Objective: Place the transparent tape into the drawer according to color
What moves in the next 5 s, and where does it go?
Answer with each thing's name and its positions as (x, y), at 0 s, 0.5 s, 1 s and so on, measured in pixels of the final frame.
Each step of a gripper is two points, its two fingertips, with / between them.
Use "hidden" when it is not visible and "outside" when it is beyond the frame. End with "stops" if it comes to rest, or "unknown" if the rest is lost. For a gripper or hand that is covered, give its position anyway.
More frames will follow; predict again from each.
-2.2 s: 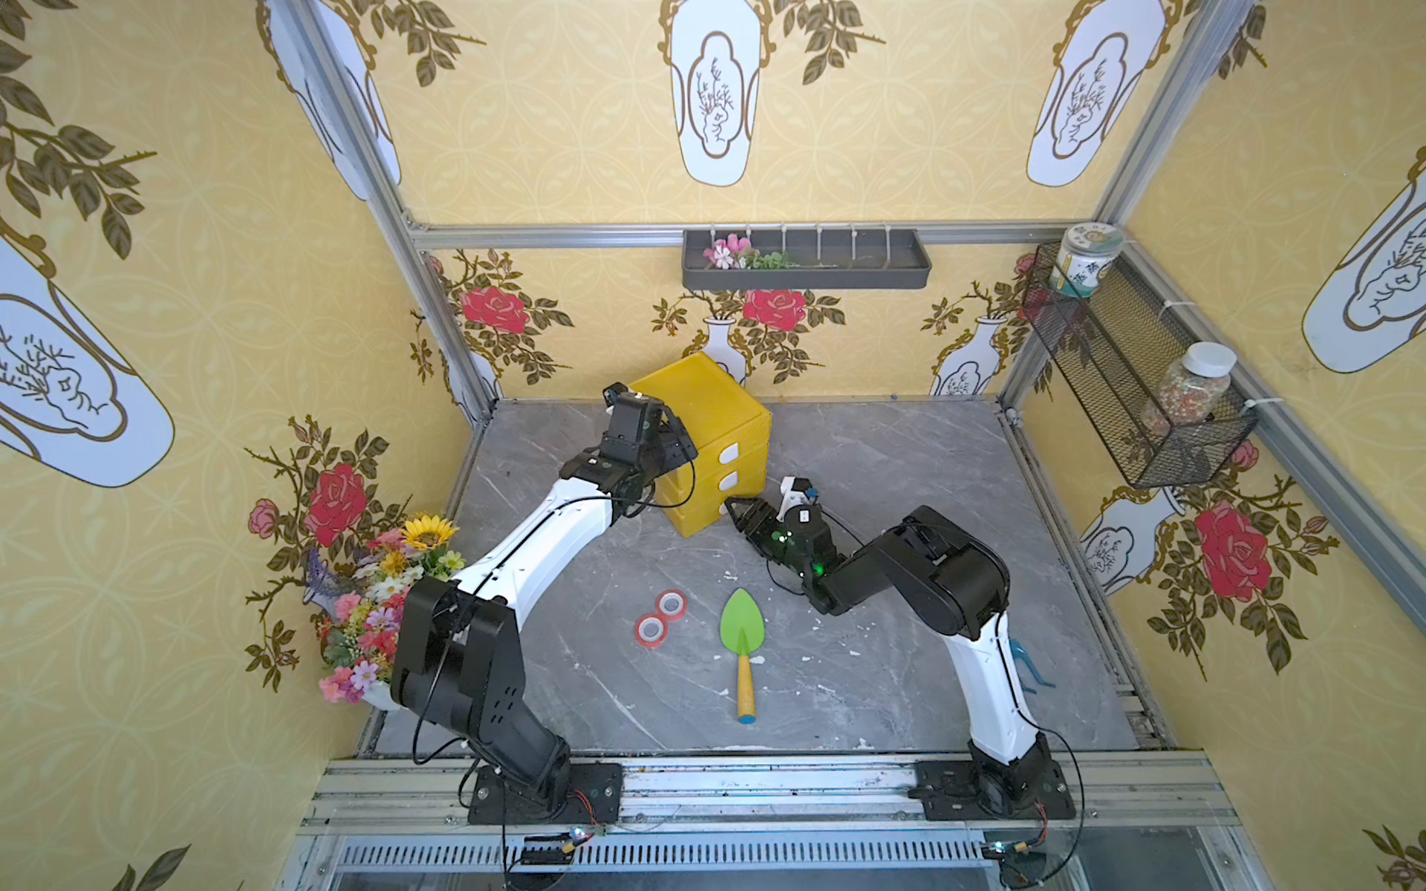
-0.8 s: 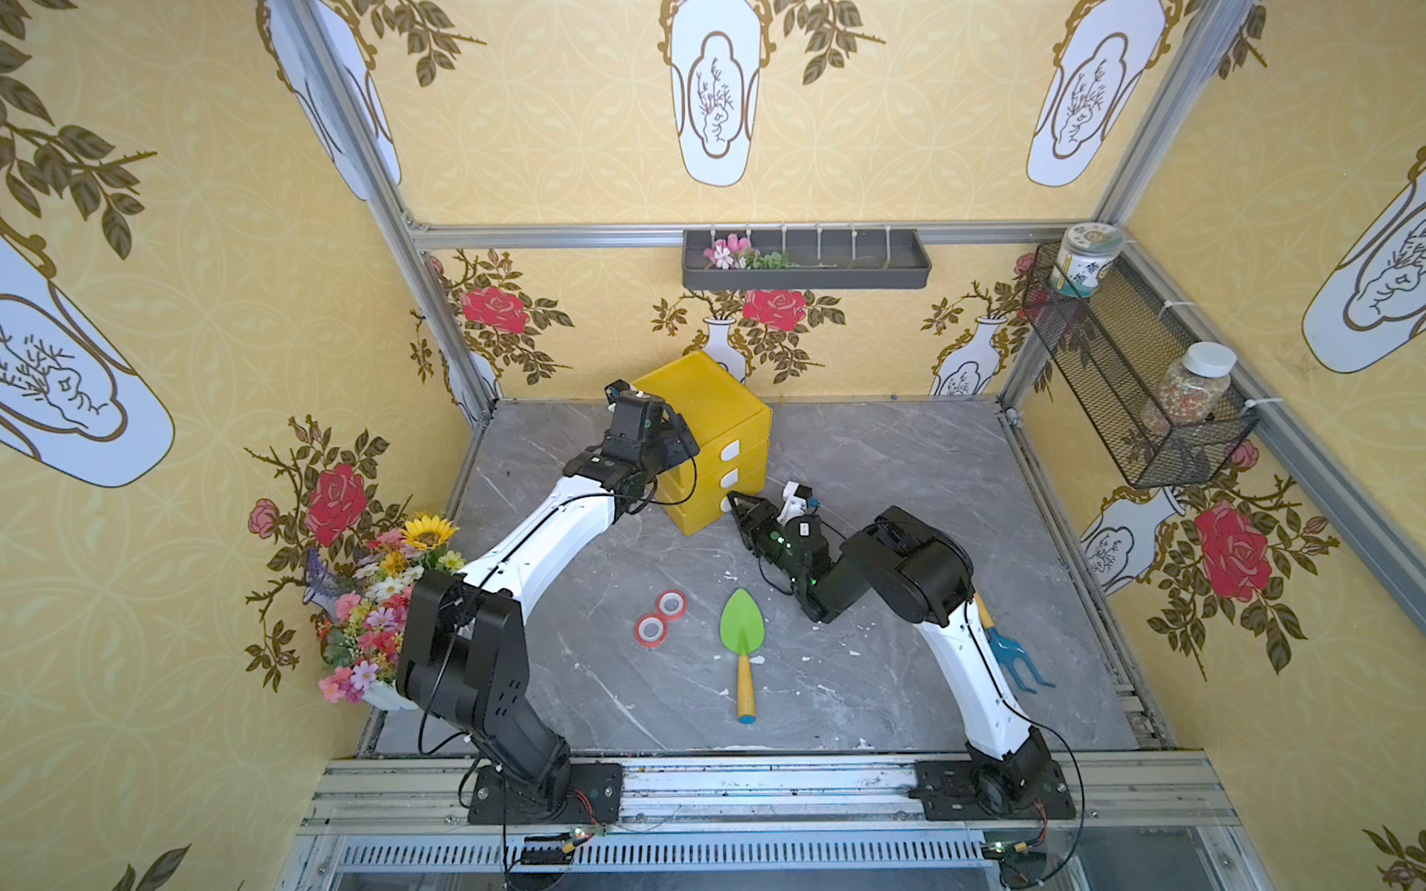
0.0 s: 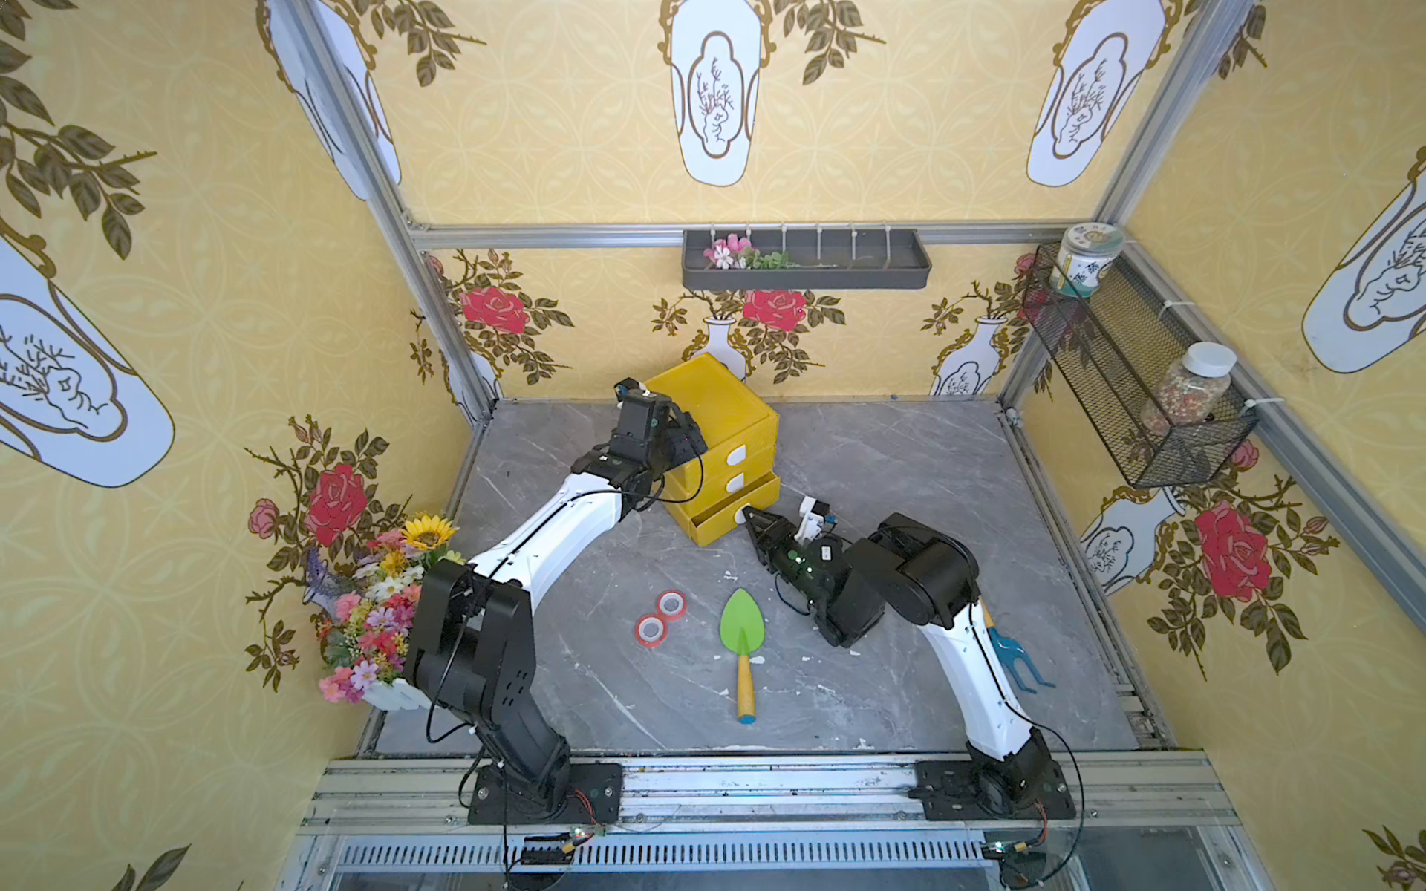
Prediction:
yellow drawer with white handle: (715, 495) (726, 510) (726, 510) (726, 510) (726, 510) (726, 510) (728, 512) (738, 521) stops
robot's left gripper: (656, 454)/(696, 435) (656, 450)/(695, 431) (656, 449)/(695, 430) (656, 449)/(696, 430) (657, 449)/(696, 430) (658, 449)/(697, 430) (658, 448)/(697, 429) (659, 446)/(698, 427) (637, 478)/(685, 456) (631, 584)/(677, 560) (633, 634)/(677, 614)
robot's right gripper: (746, 513)/(749, 523) (761, 537)/(764, 548) (769, 544)/(776, 559) (758, 541)/(776, 555) (764, 502)/(798, 508) (768, 491)/(803, 495) (772, 503)/(802, 504) (779, 518)/(811, 516) (774, 496)/(811, 495) (771, 530)/(807, 529) (777, 541)/(813, 539)

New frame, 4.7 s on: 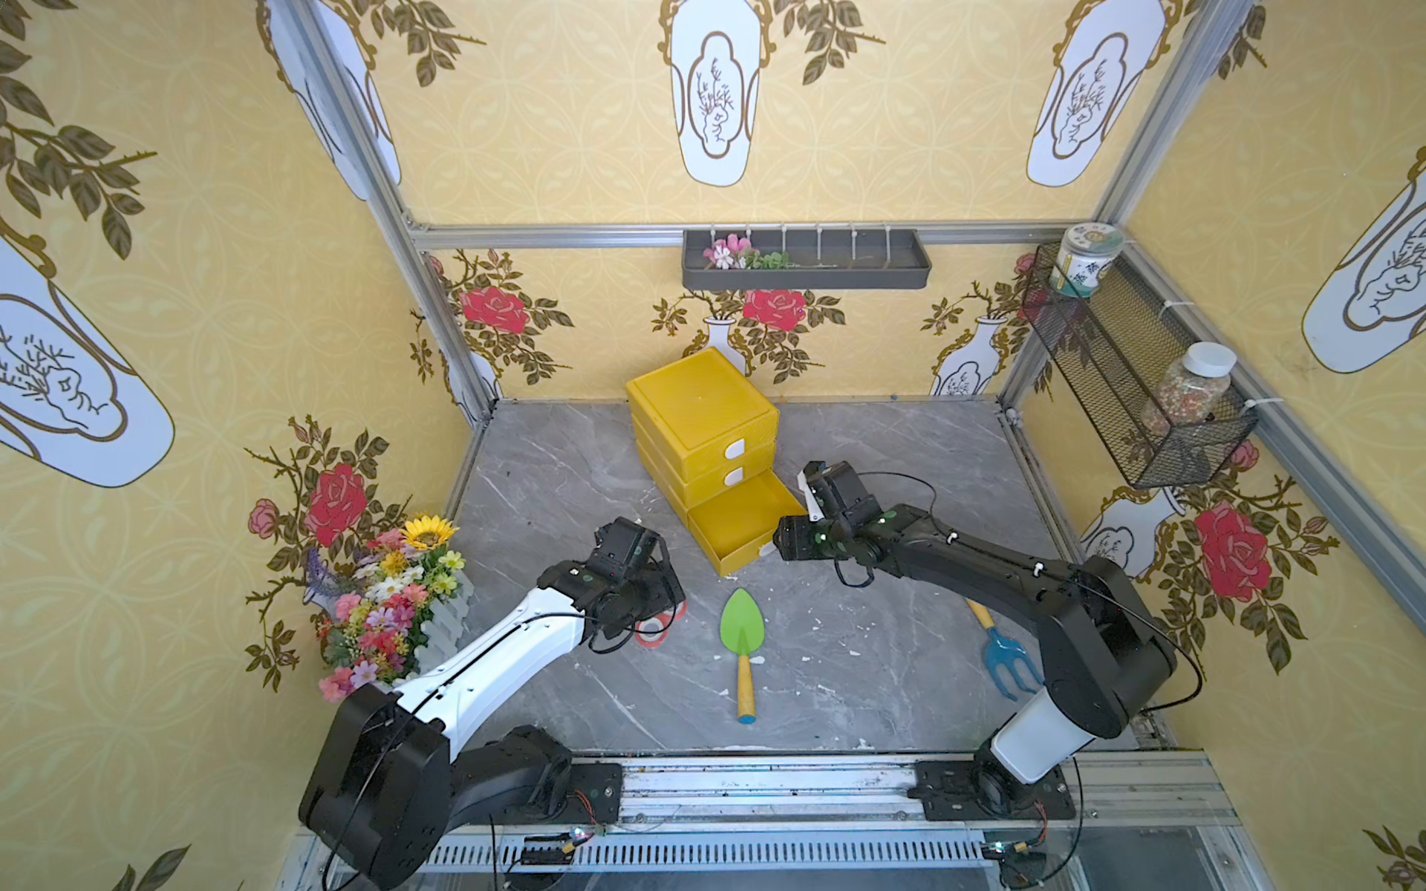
robot's left gripper: (633, 613)/(678, 589) (634, 643)/(678, 625) (634, 638)/(675, 629) (640, 637)/(680, 632) (648, 635)/(683, 630) (651, 629)/(684, 624) (685, 556)/(718, 550) (714, 518)/(745, 513) (713, 527)/(745, 523) (710, 528)/(748, 521) (686, 528)/(735, 517)

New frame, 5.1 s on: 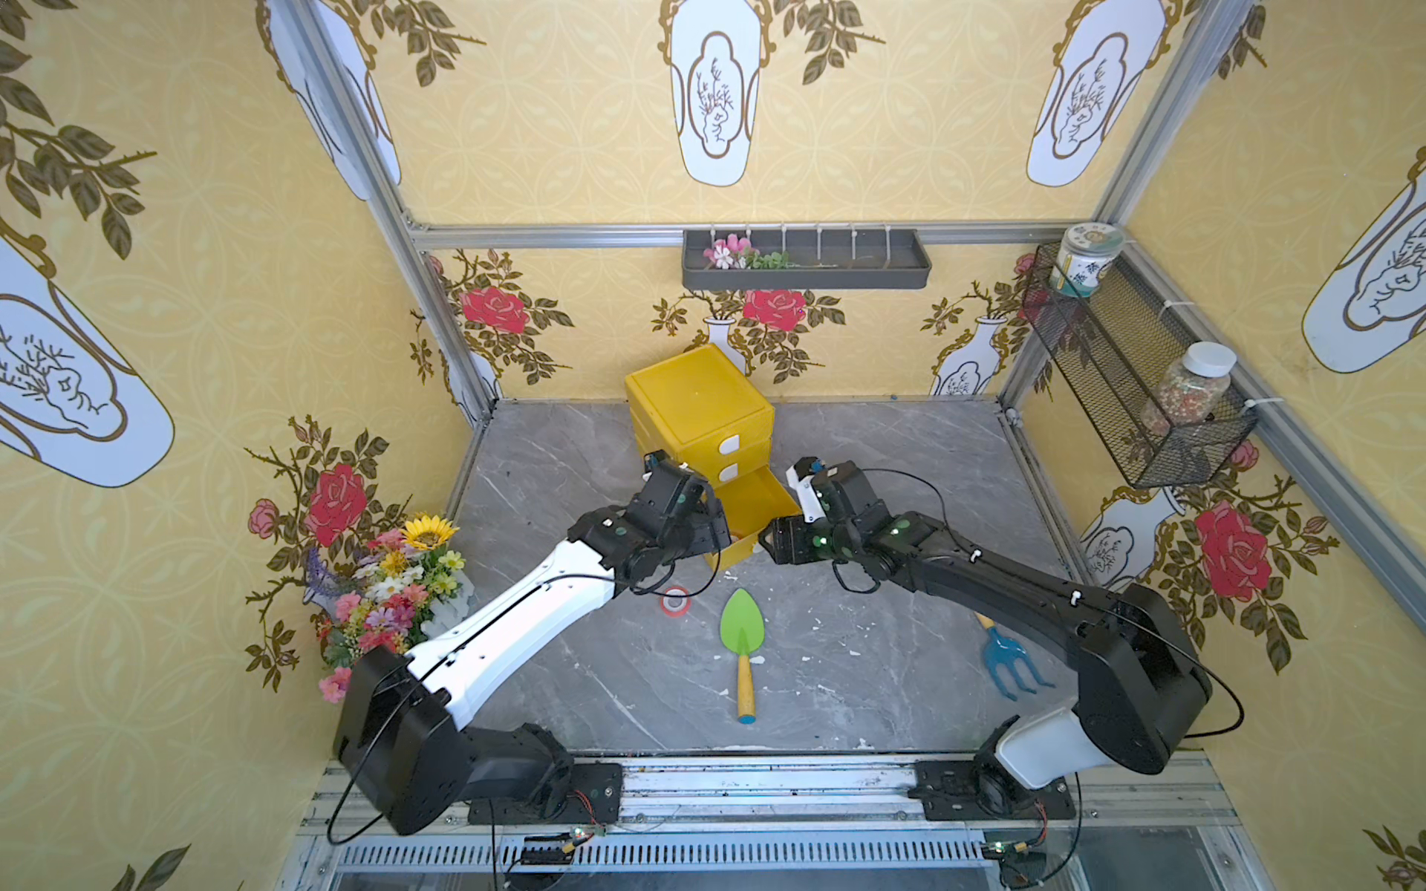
robot's left gripper: (670, 535)/(723, 521) (602, 574)/(658, 548) (579, 581)/(633, 550) stops
robot's right gripper: (759, 539)/(795, 534) (688, 586)/(720, 564) (663, 616)/(694, 589) (660, 613)/(691, 587) (663, 611)/(694, 584) (664, 614)/(691, 589) (664, 617)/(686, 598) (665, 618)/(687, 600) (680, 588)/(702, 573) (704, 542)/(732, 529) (656, 613)/(685, 589)

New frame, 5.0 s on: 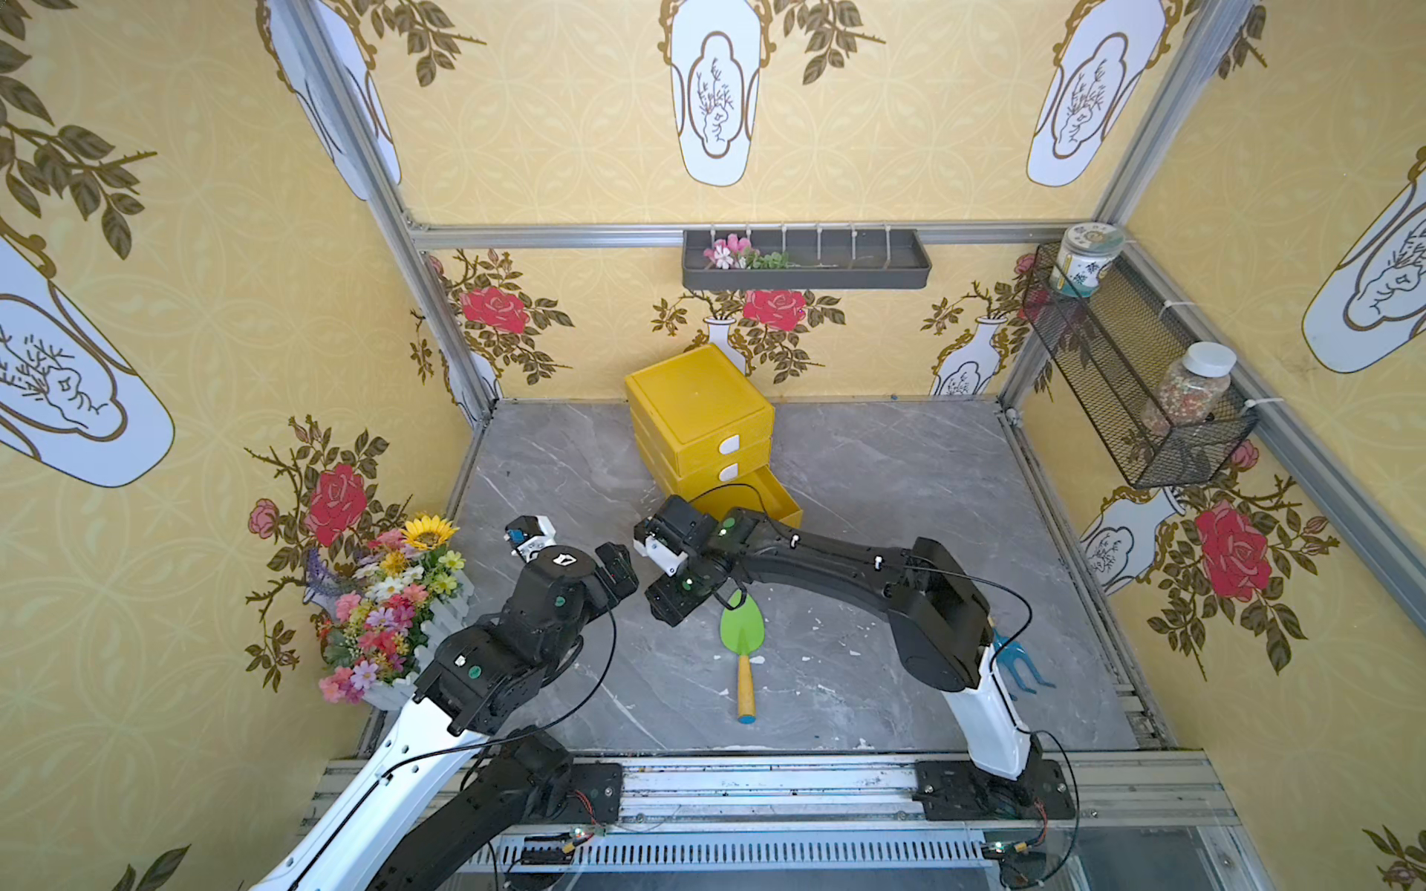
robot's right gripper: (656, 613)/(685, 589) (663, 609)/(693, 584) (670, 603)/(704, 577) (671, 606)/(701, 581) (674, 608)/(698, 584) (674, 609)/(700, 583) (675, 600)/(700, 578) (670, 598)/(692, 579) (669, 600)/(692, 581) (704, 543)/(728, 530) (737, 514)/(763, 505)

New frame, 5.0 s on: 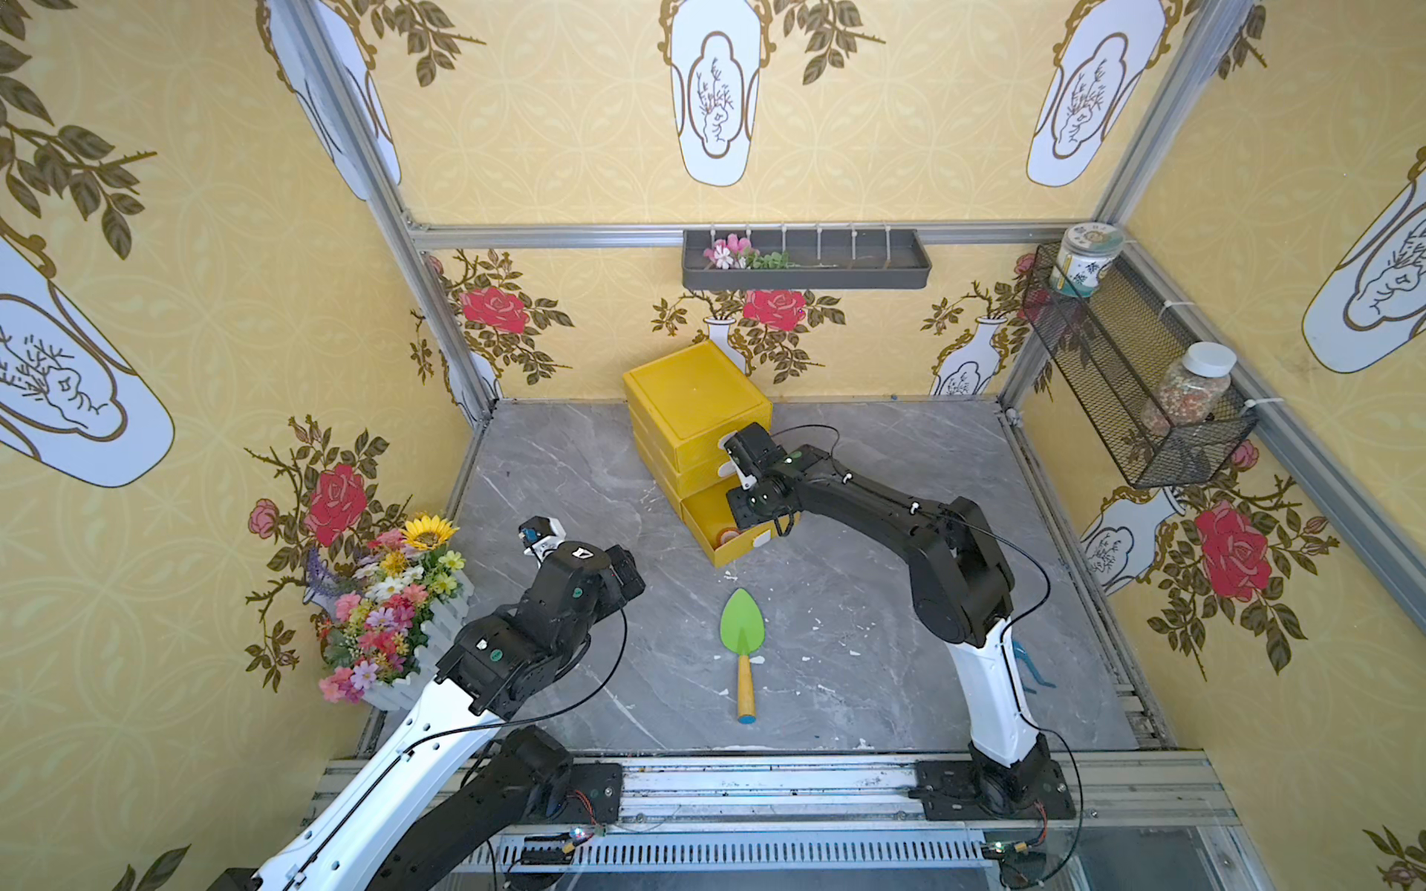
yellow drawer with white handle: (733, 512) (733, 512) (733, 512) (733, 512) (732, 512) (731, 510) (713, 483) (702, 466) stops
red tape roll: (729, 539) (729, 539) (729, 539) (729, 539) (728, 538) (726, 535) (711, 510) hidden hidden hidden hidden
red tape roll: hidden hidden hidden hidden (761, 518) (760, 517) (742, 495) hidden hidden hidden hidden
robot's left gripper: (576, 588)/(631, 556) (582, 585)/(637, 555) (609, 518)/(662, 489) (637, 440)/(676, 415) (647, 441)/(675, 424) (658, 437)/(680, 423) (662, 435)/(682, 423) (663, 433)/(683, 421) (652, 444)/(680, 427) (600, 483)/(650, 456) (557, 504)/(612, 485)
robot's right gripper: (737, 514)/(763, 505) (734, 508)/(769, 497) (741, 513)/(776, 504) (747, 536)/(778, 531) (749, 553)/(776, 551) (747, 537)/(770, 539) (726, 512)/(746, 516) (716, 490)/(735, 498) (725, 493)/(749, 504) (752, 498)/(791, 506) (801, 502)/(852, 504)

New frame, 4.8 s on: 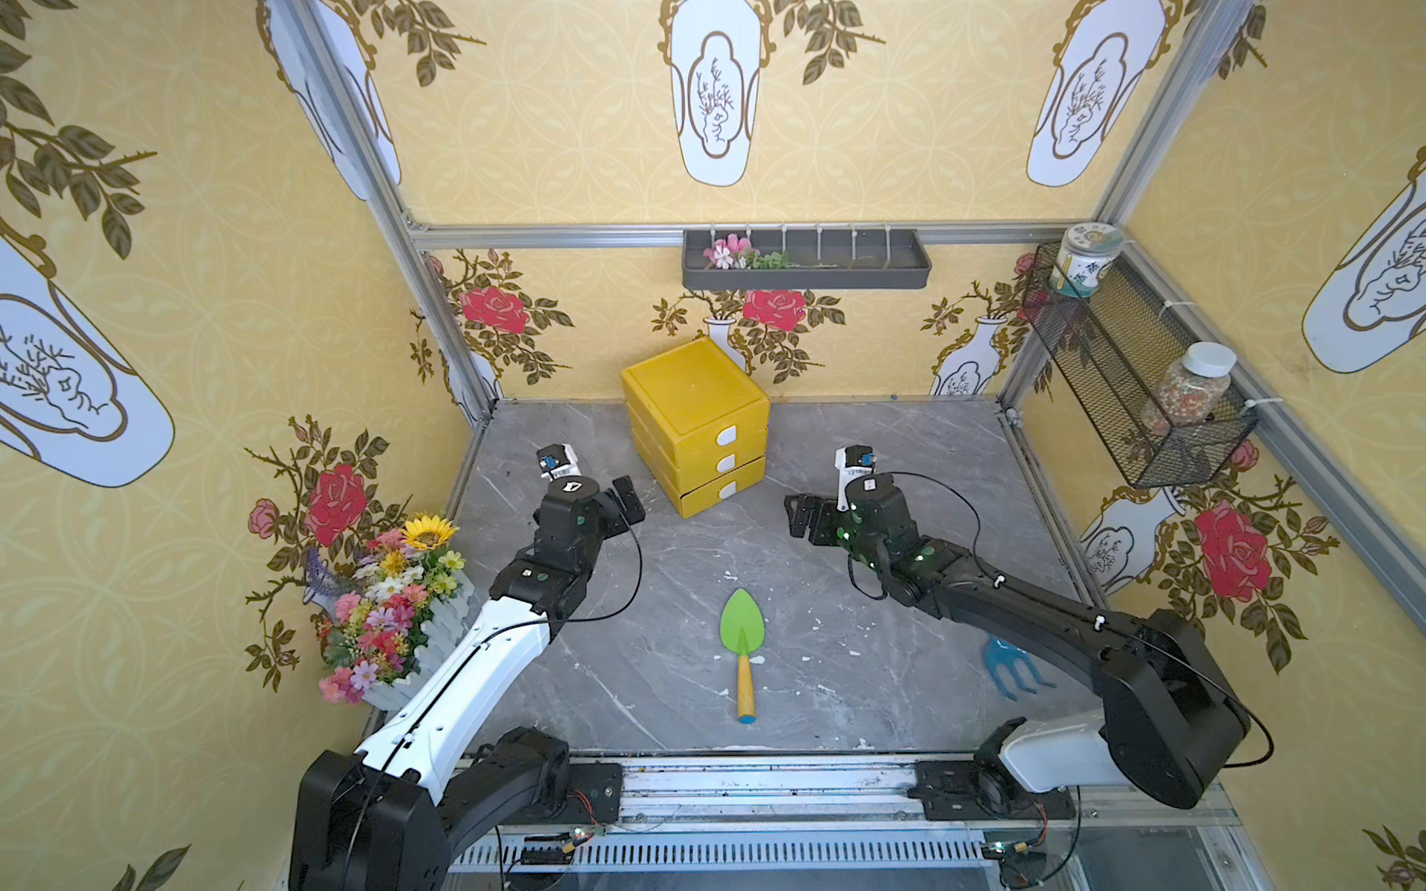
robot's left gripper: (573, 499)/(627, 479) (522, 523)/(576, 503) (529, 540)/(585, 525) stops
robot's right gripper: (787, 499)/(834, 503) (818, 501)/(871, 504) (823, 504)/(875, 507) (828, 510)/(880, 511) (867, 493)/(921, 505) (927, 542)/(986, 549) stops

